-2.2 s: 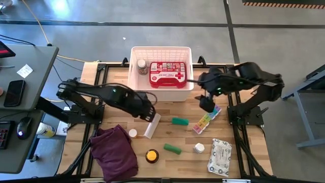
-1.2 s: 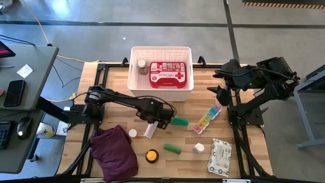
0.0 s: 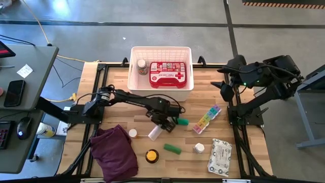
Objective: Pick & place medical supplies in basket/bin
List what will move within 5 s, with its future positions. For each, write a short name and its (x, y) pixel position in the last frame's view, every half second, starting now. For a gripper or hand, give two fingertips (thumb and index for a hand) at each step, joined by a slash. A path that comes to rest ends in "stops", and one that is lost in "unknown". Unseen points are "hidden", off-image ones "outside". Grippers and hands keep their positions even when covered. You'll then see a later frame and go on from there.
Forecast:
white gauze roll: (159, 129) (168, 114) (164, 87) (168, 66) hidden hidden hidden hidden (175, 61) stops
human hand: outside outside outside (154, 181)/(153, 174) (156, 179)/(156, 168) (158, 176)/(159, 161) (158, 175)/(158, 159) (156, 176)/(155, 161) outside outside outside
robot's left gripper: (159, 125)/(163, 128) (169, 110)/(171, 113) (166, 79)/(168, 83) (170, 58)/(171, 61) (175, 58)/(176, 61) (175, 56)/(176, 61) (175, 54)/(177, 62) (169, 51)/(173, 58) (181, 75)/(183, 80) (187, 112)/(187, 116) (183, 114)/(184, 122)
robot's right gripper: (212, 82)/(217, 71) (215, 75)/(222, 64) (216, 68)/(225, 59) (215, 64)/(224, 56) (210, 63)/(221, 57) (210, 63)/(220, 57) (210, 63)/(220, 57) (210, 63)/(220, 58) (208, 69)/(217, 62) (213, 89)/(217, 81) (228, 87)/(230, 79)

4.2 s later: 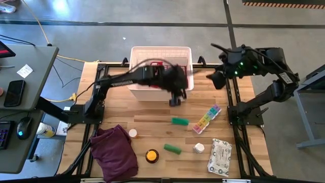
teal bandage roll: (180, 121) (180, 121) (180, 121) (180, 121) (180, 122) (180, 123) (179, 124) (179, 125) (178, 124) (178, 124) (180, 114)
robot's left gripper: (185, 90)/(185, 95) (187, 114)/(187, 119) (182, 114)/(182, 124) (181, 115)/(180, 125) (179, 118)/(179, 126) (179, 119)/(178, 124) (180, 122)/(180, 124) (184, 116)/(184, 120) (179, 122)/(178, 133) (176, 121)/(176, 127) (178, 112)/(178, 116)
robot's right gripper: (207, 78)/(214, 71) (222, 92)/(224, 83) (228, 85)/(231, 76) (227, 83)/(230, 74) (227, 79)/(231, 70) (227, 74)/(232, 66) (227, 70)/(233, 62) (227, 69)/(234, 61) (227, 73)/(232, 65) (227, 77)/(231, 69) (227, 76)/(231, 68)

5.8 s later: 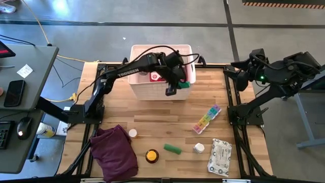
teal bandage roll: (182, 85) (178, 93) (179, 82) (179, 68) (179, 67) (179, 68) hidden hidden (180, 72) hidden hidden
human hand: outside outside outside (160, 180)/(164, 170) (161, 177)/(164, 164) (161, 177)/(165, 162) (162, 178)/(165, 165) (162, 180)/(165, 167) (164, 182)/(166, 173) (170, 182)/(173, 179) (166, 180)/(169, 173)
robot's left gripper: (180, 83)/(180, 86) (175, 96)/(175, 99) (180, 77)/(179, 81) (174, 68)/(175, 71) (178, 66)/(178, 70) (176, 61)/(178, 71) (176, 60)/(177, 68) (178, 62)/(179, 69) (176, 64)/(177, 71) (185, 72)/(186, 77) (181, 72)/(181, 73)
robot's right gripper: (224, 71)/(230, 64) (223, 70)/(230, 64) (223, 68)/(230, 63) (217, 70)/(225, 64) (214, 72)/(222, 66) stops

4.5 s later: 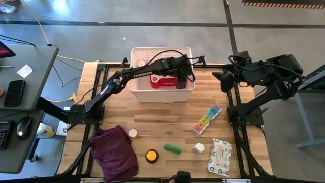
human hand: (170, 182)/(173, 179) (165, 180)/(169, 173) (167, 178)/(169, 168) (167, 179)/(168, 169) (166, 182)/(168, 175) outside outside outside outside outside outside
robot's left gripper: (185, 72)/(186, 77) (181, 71)/(181, 73) (182, 64)/(182, 66) (182, 64)/(183, 66) (182, 67)/(182, 69) (180, 64)/(181, 66) (176, 65)/(176, 67) (168, 73)/(169, 75) (164, 81)/(166, 83) (164, 82)/(166, 84) (160, 78)/(162, 80)
robot's right gripper: (213, 73)/(221, 67) (213, 74)/(221, 67) (213, 73)/(221, 67) (213, 73)/(221, 67) (213, 74)/(221, 68) (210, 87)/(217, 78) (209, 115)/(210, 105) (211, 122)/(208, 112) (210, 121)/(204, 113) (211, 121)/(206, 113) (206, 123)/(201, 114)

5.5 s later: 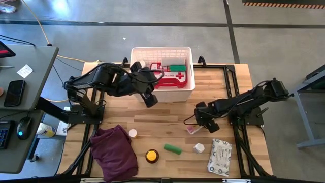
rainbow pill organizer: (203, 123) (188, 117) (174, 92) (166, 70) (168, 74) (169, 79) (169, 85) (168, 90) (167, 93) stops
robot's left gripper: (157, 79)/(158, 82) (154, 72)/(156, 74) (148, 56)/(150, 58) (140, 44)/(143, 47) (136, 38)/(137, 40) (142, 39)/(143, 41) (148, 44)/(149, 46) (149, 43)/(150, 45) (149, 43)/(150, 45) (149, 43)/(150, 45) (141, 57)/(142, 59)
robot's right gripper: (202, 124)/(199, 118) (186, 123)/(184, 116) (171, 90)/(172, 81) (163, 75)/(165, 68) (167, 80)/(169, 74) (169, 84)/(169, 78) (169, 90)/(169, 84) (170, 90)/(170, 83) (171, 89)/(172, 81) (173, 80)/(175, 72) (176, 71)/(181, 64)

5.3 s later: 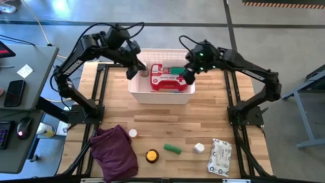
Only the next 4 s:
green bandage roll: (173, 149) (173, 149) (173, 149) (173, 149) (173, 149) (173, 149) (180, 139) (181, 109) (169, 71)
robot's left gripper: (145, 67)/(146, 69) (169, 102)/(169, 104) (175, 132)/(174, 142) (177, 143)/(176, 155) (174, 144)/(172, 155) (172, 143)/(172, 152) (178, 140)/(178, 142) (182, 109)/(181, 112) (167, 70)/(167, 72)
robot's right gripper: (180, 74)/(184, 68) (201, 80)/(204, 73) (215, 84)/(218, 76) (217, 88)/(220, 78) (217, 87)/(221, 78) (217, 86)/(221, 78) (217, 84)/(221, 76) (216, 81)/(221, 73) (217, 65)/(225, 60)

